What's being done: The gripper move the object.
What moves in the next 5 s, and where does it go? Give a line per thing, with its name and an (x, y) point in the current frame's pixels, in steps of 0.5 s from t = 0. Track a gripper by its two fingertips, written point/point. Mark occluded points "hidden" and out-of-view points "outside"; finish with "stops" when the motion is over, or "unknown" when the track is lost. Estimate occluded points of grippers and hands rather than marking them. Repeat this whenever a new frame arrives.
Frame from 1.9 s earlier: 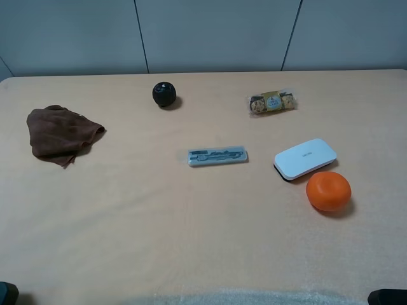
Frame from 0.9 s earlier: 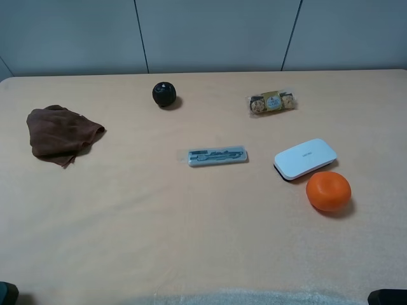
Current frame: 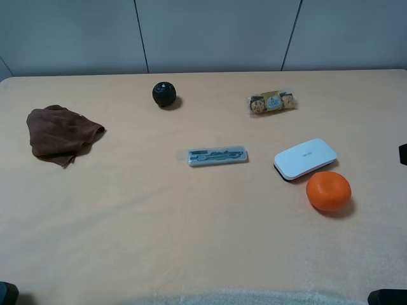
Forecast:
orange fruit: (329, 191) (329, 191) (329, 191) (329, 191) (329, 191) (329, 191) (329, 191) (330, 191) (330, 190) (334, 177) (338, 148)
black robot gripper: (400, 156)/(406, 152) (367, 161)/(406, 156) (346, 173)/(403, 161) (334, 180)/(387, 166) (319, 192)/(366, 175) (314, 198)/(358, 181) (310, 203)/(353, 187) (312, 203)/(351, 189) (312, 202)/(351, 188) (315, 190)/(357, 176) (317, 160)/(362, 150)

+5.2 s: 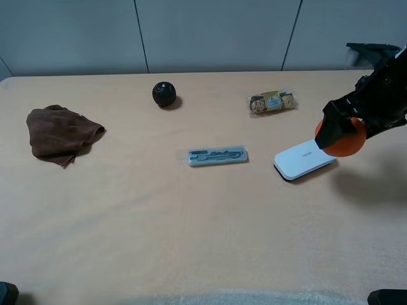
orange fruit: (340, 135) (338, 106) (336, 91) (334, 85) (325, 86) (320, 88) stops
black robot gripper: (318, 146)/(364, 138) (315, 116)/(359, 111) (315, 100)/(355, 97) (314, 93)/(351, 90) (307, 92)/(340, 90) (303, 94)/(335, 92) (303, 95)/(336, 92) (302, 95)/(337, 92) (303, 93)/(340, 90) (310, 79)/(351, 75) (322, 67)/(368, 66)

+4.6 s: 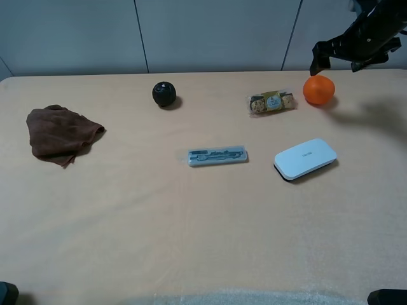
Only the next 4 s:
black robot gripper: (312, 75)/(354, 71) (326, 64)/(373, 64) (348, 65)/(403, 67) (399, 65)/(406, 69) outside outside outside outside outside

